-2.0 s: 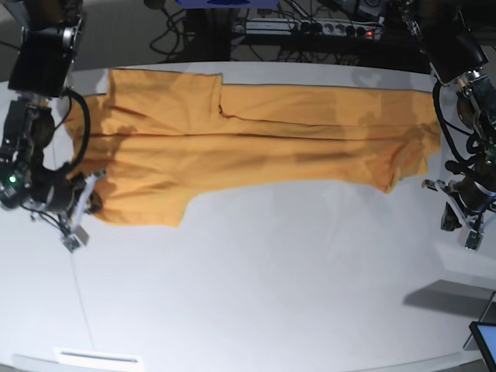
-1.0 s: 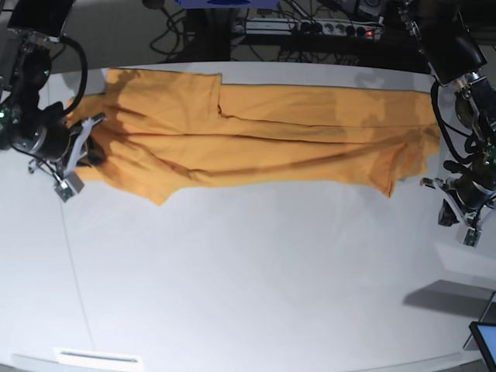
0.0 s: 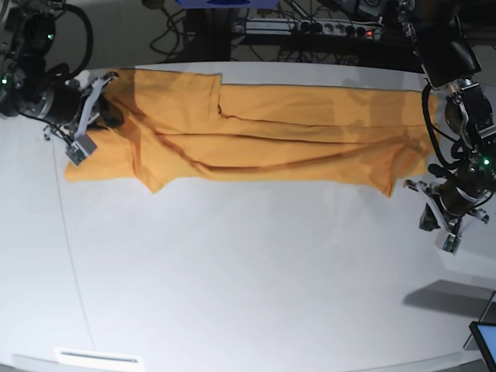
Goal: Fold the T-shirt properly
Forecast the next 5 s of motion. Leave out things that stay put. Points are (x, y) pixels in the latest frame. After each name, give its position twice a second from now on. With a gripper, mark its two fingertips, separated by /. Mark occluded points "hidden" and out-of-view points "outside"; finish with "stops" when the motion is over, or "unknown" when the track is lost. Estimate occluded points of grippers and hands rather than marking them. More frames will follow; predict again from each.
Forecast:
robot's left gripper: (420, 221)/(420, 221) (419, 221)/(418, 221) (416, 216)/(415, 216) (416, 218)/(416, 218) (416, 218)/(416, 218) (417, 219)/(416, 219) (423, 233)/(421, 232) (430, 235)/(416, 229) (436, 234)/(423, 228) stops
robot's right gripper: (118, 125)/(117, 126) (134, 109)/(133, 111) (144, 92)/(143, 93) (159, 82)/(158, 83) (168, 74)/(148, 96) (145, 114)/(121, 136) (146, 134)/(146, 134) (153, 153)/(153, 153) (149, 165)/(149, 165) (161, 149)/(161, 149) (142, 168)/(141, 169)

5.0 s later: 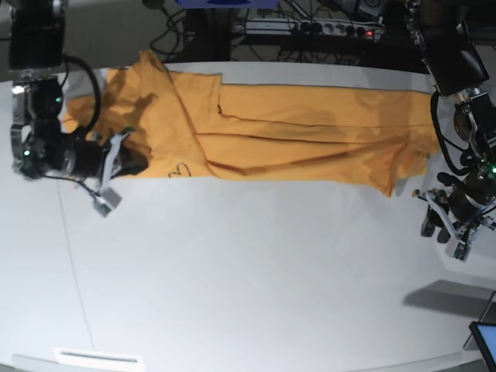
robot's left gripper: (435, 234)/(421, 229) (435, 233)/(421, 228) (435, 234)/(421, 228) (435, 234)/(421, 228) (434, 234)/(420, 228) (418, 233)/(405, 225) (427, 207)/(424, 205) (433, 199)/(410, 189) (423, 203)/(401, 193) (412, 198)/(390, 188) (398, 197)/(376, 187)
robot's right gripper: (142, 168)/(141, 169) (146, 163)/(146, 163) (165, 142)/(165, 143) (169, 131)/(168, 131) (134, 140)/(133, 140) (139, 136)/(138, 136) (132, 133)/(132, 133) (133, 126)/(133, 126) (133, 124)/(133, 124) stops

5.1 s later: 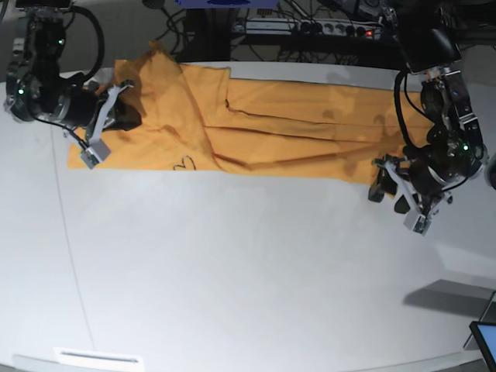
robot's left gripper: (392, 204)/(370, 193) (395, 203)/(372, 195) (406, 193)/(382, 186) (394, 190)/(393, 190) (408, 179)/(406, 179) (416, 143)/(415, 142) (448, 125)/(447, 124) (432, 118)/(431, 117) (449, 120)/(448, 119) (463, 136)/(437, 104) (438, 136)/(423, 125)
robot's right gripper: (136, 124)/(136, 124) (137, 124)/(137, 124) (137, 124)/(137, 124) (137, 124)/(137, 124) (137, 124)/(137, 124) (137, 124)/(137, 124) (137, 125)/(137, 125) (137, 129)/(137, 129) (136, 131)/(135, 132) (136, 134)/(136, 134) (131, 144)/(131, 144)

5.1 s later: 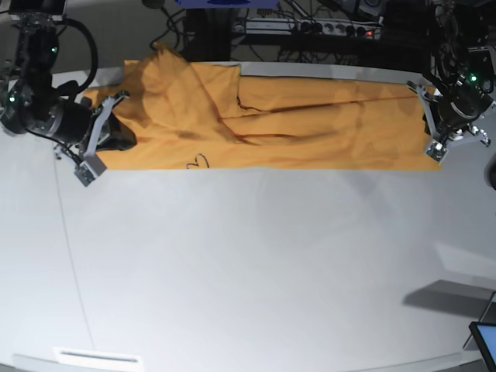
orange T-shirt: (257, 119) (257, 119) (257, 119) (257, 119) (257, 119) (257, 119) (261, 124) (260, 134) (242, 146) (219, 157) (209, 161)
robot's left gripper: (429, 128)/(428, 126) (415, 129)/(415, 128) (386, 122)/(386, 122) (384, 131)/(384, 131) (402, 143)/(401, 143) (418, 140)/(417, 140) (413, 122)/(413, 122) (403, 125)/(403, 125) (370, 146)/(370, 146) (354, 147)/(354, 147) (338, 159)/(338, 159)
robot's right gripper: (131, 144)/(131, 144) (158, 124)/(148, 132) (174, 117)/(173, 117) (171, 114)/(171, 115) (159, 125)/(159, 125) (155, 127)/(155, 127) (162, 127)/(162, 127) (161, 138)/(161, 138) (130, 154)/(130, 154) (103, 166)/(103, 166) (99, 169)/(99, 169)

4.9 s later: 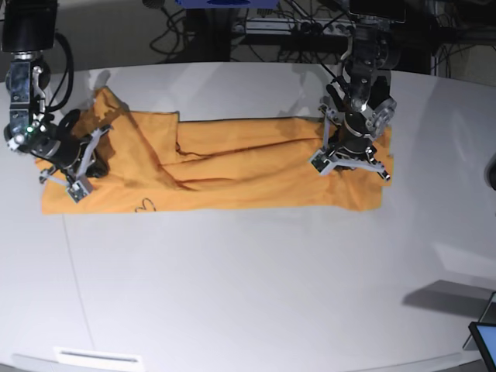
robot's left gripper: (338, 158)/(338, 158) (361, 162)/(360, 162) (372, 176)/(359, 163) (382, 185)/(362, 165) (432, 187)/(407, 174) (438, 173)/(436, 173) (462, 166)/(425, 158) (441, 158)/(410, 154) (433, 149)/(404, 149) (414, 160)/(386, 162) (406, 167)/(381, 172)
robot's right gripper: (100, 168)/(99, 169) (95, 166)/(94, 166) (94, 166)/(94, 166) (77, 179)/(71, 182) (85, 172)/(79, 175) (105, 173)/(99, 177) (104, 168)/(98, 172) (103, 163)/(97, 167) (103, 163)/(98, 167) (104, 159)/(98, 163) (104, 158)/(98, 162)

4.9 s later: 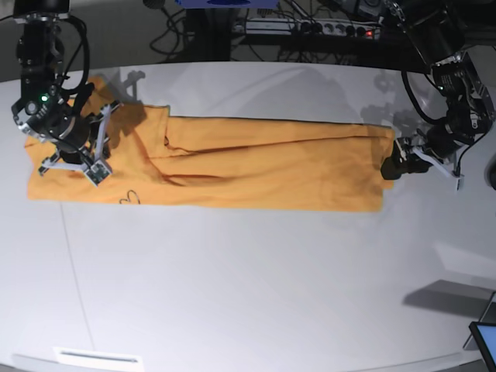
orange T-shirt: (204, 159) (204, 159) (203, 159) (202, 158) (209, 157) (234, 156) (238, 160) (239, 163) (224, 167) (206, 168) (196, 168)
robot's left gripper: (408, 166)/(382, 171) (381, 170)/(363, 171) (363, 172)/(345, 172) (350, 167)/(349, 167) (358, 166)/(356, 166) (390, 161)/(389, 161) (401, 171)/(400, 171) (391, 180)/(389, 180) (357, 192)/(355, 192) (312, 205)/(310, 204) (257, 203)/(255, 202)
robot's right gripper: (104, 158)/(98, 162) (104, 158)/(98, 162) (104, 158)/(98, 162) (104, 158)/(98, 162) (143, 155)/(138, 160) (148, 167)/(147, 169) (159, 156)/(159, 157) stops

